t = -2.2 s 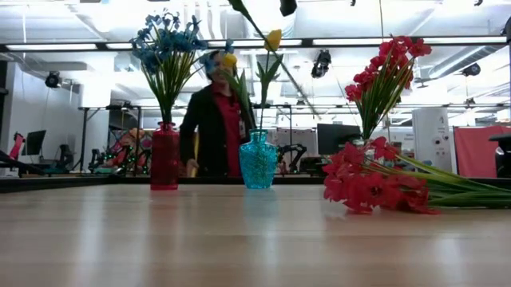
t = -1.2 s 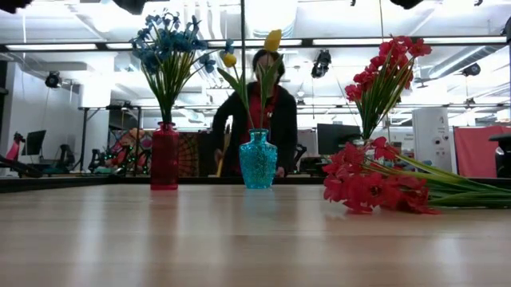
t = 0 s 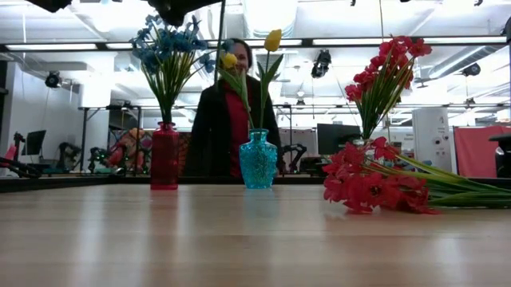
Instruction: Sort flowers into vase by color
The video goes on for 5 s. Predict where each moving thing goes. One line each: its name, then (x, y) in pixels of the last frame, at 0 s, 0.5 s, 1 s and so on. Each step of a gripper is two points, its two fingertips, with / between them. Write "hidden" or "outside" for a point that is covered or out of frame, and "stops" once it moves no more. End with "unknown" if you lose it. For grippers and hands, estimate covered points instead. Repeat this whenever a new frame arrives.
yellow tulip: (222, 18) (207, 20) (201, 20) (202, 21) (228, 27) (249, 37) (253, 51) (254, 65) (255, 75) (255, 81) (254, 91)
robot's left gripper: outside (221, 2)/(222, 2) outside outside (203, 13)/(204, 5) outside outside stops
robot's right gripper: outside outside outside outside outside (242, 21)/(242, 21) (248, 31)/(248, 31) (249, 44)/(250, 44) (249, 51)/(250, 52) (248, 54)/(252, 56) (247, 57)/(256, 60)

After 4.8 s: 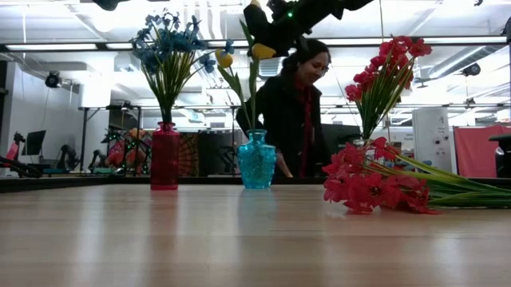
yellow tulip: (255, 83) (253, 102) stops
robot's right gripper: (248, 56)/(254, 59) (247, 60)/(258, 64) (261, 34)/(272, 41) outside (351, 17)/(364, 39) (446, 117)/(467, 115) (439, 187)/(460, 182) (448, 201)/(454, 200) (477, 196)/(477, 196) outside outside

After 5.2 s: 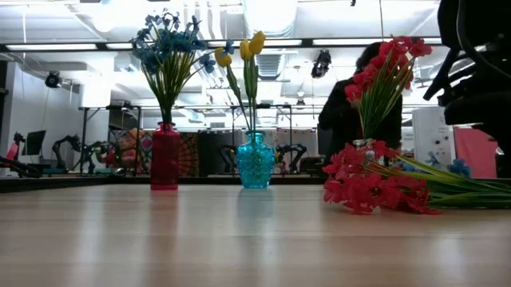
blue flower bunch: (467, 177) (467, 177) (465, 178) (448, 162) (411, 121) (350, 66) (286, 34) (232, 8) (214, 11) (196, 11) (179, 9)
robot's right gripper: outside (465, 192)/(487, 187) (470, 206)/(485, 204) (481, 199)/(482, 199) (437, 136)/(437, 136) (343, 54)/(343, 54) outside outside outside outside outside

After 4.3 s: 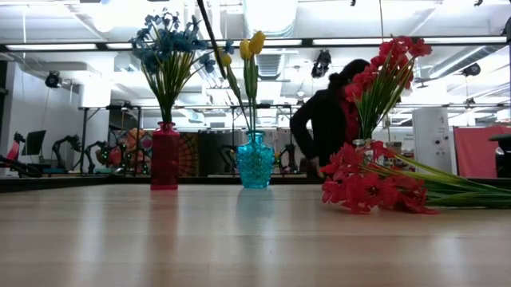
blue flower bunch: (203, 12) (186, 10) (169, 8) (144, 8) (120, 8) (124, 11) (136, 16) (142, 23) (143, 29) (145, 34) (148, 39)
robot's left gripper: outside outside outside outside outside outside (156, 3)/(157, 2) outside (159, 15)/(161, 14) (160, 25)/(161, 24) (163, 30)/(165, 30)
robot's right gripper: outside outside outside (205, 4)/(212, 13) (214, 11)/(221, 19) (217, 21)/(223, 26) (218, 25)/(222, 32) (214, 46)/(218, 54) stops

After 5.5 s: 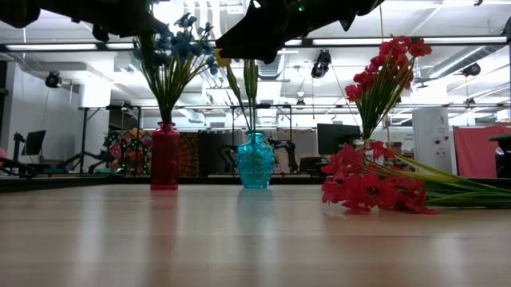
robot's left gripper: (164, 29)/(166, 28) (168, 30)/(170, 30) (168, 31)/(170, 30) (167, 34)/(169, 34) (167, 35)/(169, 35) (168, 37)/(169, 37) (168, 40)/(170, 39) (168, 40)/(170, 40) (168, 44)/(169, 44) stops
robot's right gripper: (214, 47)/(217, 55) (215, 49)/(218, 57) (217, 54)/(220, 62) (220, 63)/(223, 71) (223, 71)/(226, 78) (218, 86)/(221, 91) (216, 83)/(220, 89) (216, 83)/(220, 89) (217, 83)/(220, 89) (217, 83)/(220, 89) (213, 78)/(218, 82)

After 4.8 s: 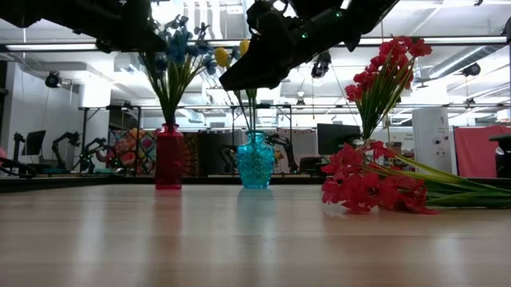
robot's right gripper: (216, 83)/(220, 89) (212, 72)/(220, 76) (206, 71)/(217, 77) (176, 102)/(192, 106) (159, 129)/(177, 131) (161, 135)/(181, 137) (157, 142)/(185, 142) (158, 159)/(186, 157) (156, 157)/(184, 157) (155, 158)/(181, 160) (158, 161)/(184, 163)

